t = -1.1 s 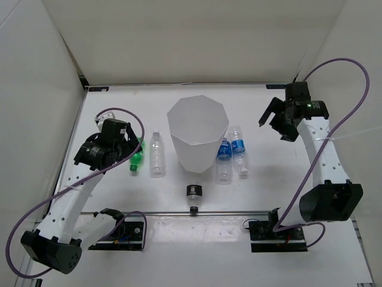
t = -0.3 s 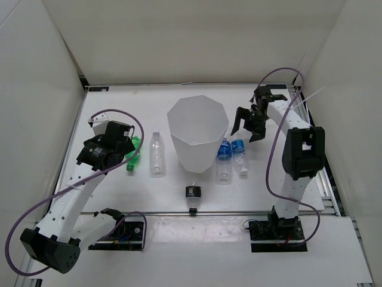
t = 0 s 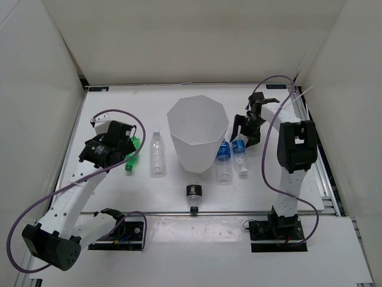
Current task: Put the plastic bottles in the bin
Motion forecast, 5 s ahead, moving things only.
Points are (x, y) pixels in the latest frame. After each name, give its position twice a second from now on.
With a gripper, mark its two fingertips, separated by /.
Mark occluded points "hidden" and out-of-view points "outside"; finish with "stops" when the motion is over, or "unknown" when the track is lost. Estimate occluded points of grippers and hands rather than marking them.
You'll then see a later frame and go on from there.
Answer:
slim clear bottle with blue label: (239, 151) (242, 132) (219, 81) (201, 141) (196, 136) (200, 139) stops
green plastic bottle: (133, 152) (133, 153) (133, 153) (133, 153) (132, 151) (127, 123) (155, 98) (194, 119) (189, 142) stops
large clear bottle with blue label: (224, 160) (224, 160) (224, 160) (224, 160) (224, 160) (224, 160) (224, 160) (224, 160) (226, 159) (232, 134) (236, 64)
robot's left gripper: (104, 157)/(125, 147) (108, 158)/(128, 148) (114, 171)/(132, 160) (115, 165)/(133, 156) (120, 157)/(136, 150) (119, 144)/(130, 136) (138, 95)/(152, 85) (183, 107)/(206, 105) (130, 100)/(154, 91) (113, 153)/(133, 141) (123, 153)/(140, 140)
robot's right gripper: (232, 141)/(246, 147) (252, 129)/(262, 134) (208, 69)/(222, 69) (206, 97)/(231, 94) (216, 107)/(240, 104) (217, 113)/(242, 110) (242, 128)/(263, 136) (233, 147)/(251, 157) (221, 158)/(239, 165) (232, 156)/(242, 160) (223, 70)/(236, 72)

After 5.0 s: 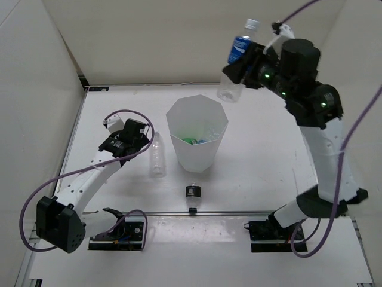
large clear bottle with blue label: (238, 62) (194, 127) (193, 128) stops
clear unlabeled bottle: (157, 154) (157, 154) (155, 153) (148, 104) (176, 72) (211, 104) (207, 122) stops
small bottle with black label: (194, 197) (194, 197) (194, 197) (194, 197) (194, 197) (194, 197) (194, 197) (195, 197) (199, 195) (214, 186) (212, 145)
robot's left gripper: (123, 153)/(140, 140) (136, 148)/(153, 138) (148, 156)/(162, 148) (140, 117)/(150, 109) (174, 74)/(190, 69) (178, 86)/(202, 86) (106, 101)/(131, 91) (89, 128)/(112, 115) (85, 133)/(109, 120) (90, 138)/(113, 125) (99, 140)/(121, 128)
robot's right gripper: (223, 70)/(236, 72) (217, 102)/(240, 104) (232, 106)/(257, 109) (242, 119)/(267, 123) (240, 152)/(262, 156) (232, 176)/(249, 177) (206, 186)/(223, 185) (195, 185)/(212, 187) (190, 188)/(206, 192) (210, 176)/(221, 182) (210, 103)/(225, 107)

